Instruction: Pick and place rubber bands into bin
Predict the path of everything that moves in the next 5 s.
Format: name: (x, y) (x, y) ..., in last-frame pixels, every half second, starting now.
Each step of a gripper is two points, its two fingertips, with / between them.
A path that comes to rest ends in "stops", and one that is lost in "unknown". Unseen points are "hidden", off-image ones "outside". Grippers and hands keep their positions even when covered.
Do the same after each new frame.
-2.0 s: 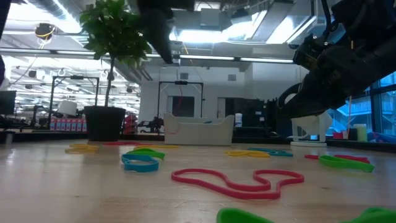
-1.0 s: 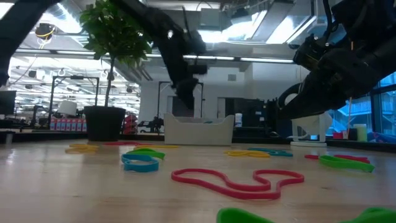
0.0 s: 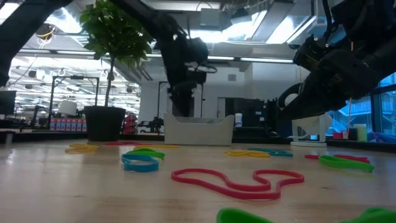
blue rubber band: (270, 152) (270, 152) (270, 152) (270, 152) (270, 152) (270, 152) (258, 132) (226, 84) (207, 86) (199, 110) hidden
robot's left gripper: (185, 117)/(187, 118) (162, 95)/(162, 94) (112, 88)/(112, 88) (111, 91)/(111, 91) (118, 82)/(118, 82) (117, 84)/(117, 84) (119, 85)/(119, 85) stops
robot's right gripper: (277, 120)/(277, 120) (276, 119)/(276, 119) (253, 106)/(254, 107) (260, 117)/(265, 119) (267, 147)/(270, 147) (266, 155)/(268, 154) (264, 144)/(264, 144) (227, 70)/(227, 70) (204, 73)/(204, 73) (186, 104)/(186, 104) (197, 122)/(199, 122)

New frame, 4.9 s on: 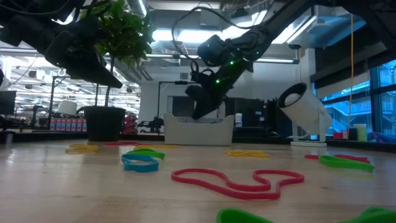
red rubber band: (126, 143) (126, 143) (126, 143) (126, 143) (126, 143) (127, 143) (128, 138) (130, 131) (150, 119) (180, 104) hidden
robot's left gripper: (121, 86)/(121, 86) (121, 86)/(121, 86) (123, 83)/(123, 83) (129, 81)/(129, 81) (118, 121)/(118, 122) (109, 143)/(111, 145) (111, 149)/(111, 149) (124, 121)/(124, 121) (157, 77)/(157, 77) (185, 63)/(185, 63) (192, 111)/(192, 111)
robot's right gripper: (193, 118)/(194, 118) (206, 119)/(210, 118) (247, 102)/(247, 102) (291, 110)/(291, 110) stops

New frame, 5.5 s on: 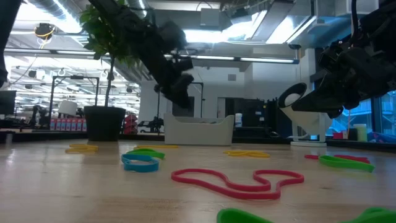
yellow rubber band: (247, 154) (247, 154) (247, 154) (247, 154) (247, 154) (247, 154) (232, 136) (213, 114) (202, 100) hidden hidden
robot's left gripper: (187, 109)/(191, 110) (158, 89)/(161, 88) (117, 90)/(117, 90) (122, 91)/(122, 91) (119, 97)/(119, 97) (117, 101)/(117, 101) (118, 100)/(118, 100) stops
robot's right gripper: (292, 108)/(292, 108) (291, 105)/(291, 105) (271, 84)/(271, 84) (245, 104)/(246, 105) (238, 148)/(239, 145) (244, 161)/(244, 160) (237, 103)/(237, 103) (212, 47)/(212, 47) (201, 103)/(201, 103) (203, 123)/(205, 123) (206, 111)/(211, 110)

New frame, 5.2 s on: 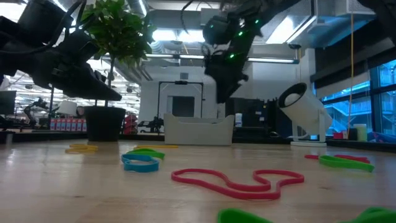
green rubber band: (145, 154) (145, 154) (145, 154) (146, 153) (150, 150) (168, 124) (194, 100) hidden hidden hidden hidden
robot's left gripper: (120, 98)/(120, 98) (124, 96)/(124, 96) (145, 83)/(145, 83) (158, 123)/(155, 124) (149, 154)/(146, 158) (168, 111)/(168, 111) (195, 95)/(195, 95) (191, 117)/(192, 118) (169, 96)/(174, 96) (121, 87)/(125, 87) (72, 135)/(76, 136)
robot's right gripper: (216, 104)/(220, 103) (278, 103)/(279, 103) (294, 125)/(294, 125) (296, 133)/(296, 133) (293, 128)/(293, 128) (292, 127)/(292, 127) (291, 125)/(291, 125) stops

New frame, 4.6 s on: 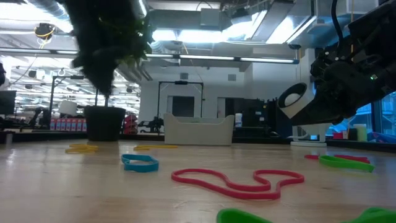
yellow rubber band: (82, 149) (82, 149) (81, 149) (91, 142) (110, 130) (157, 102) hidden hidden hidden hidden hidden
robot's left gripper: (107, 97)/(111, 97) (71, 138)/(75, 139) (73, 142)/(77, 143) (77, 148)/(78, 148) (133, 97)/(133, 97) (169, 65)/(169, 65) (184, 85)/(184, 85) (187, 125)/(188, 126) (175, 111)/(180, 112) (145, 94)/(145, 94) (111, 118)/(111, 118)

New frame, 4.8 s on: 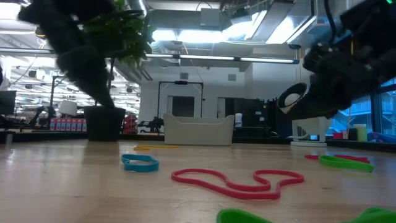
green rubber band: (346, 164) (346, 164) (325, 155) (274, 124) (226, 96) hidden hidden hidden hidden hidden hidden
robot's left gripper: (115, 111)/(115, 111) (116, 118)/(116, 118) (122, 114)/(122, 114) (122, 114)/(122, 114) (122, 114)/(122, 114) (123, 113)/(123, 113) (123, 114)/(122, 114) (123, 113)/(123, 113) (128, 107)/(128, 107) stops
robot's right gripper: (285, 118)/(285, 118) (311, 131)/(310, 131) (335, 171)/(326, 167) (301, 137)/(301, 137) (221, 89)/(221, 88) (213, 111)/(214, 111) (212, 122)/(215, 120) (225, 104)/(228, 103) (282, 104)/(282, 104) (340, 143)/(338, 143) (342, 163)/(340, 161)

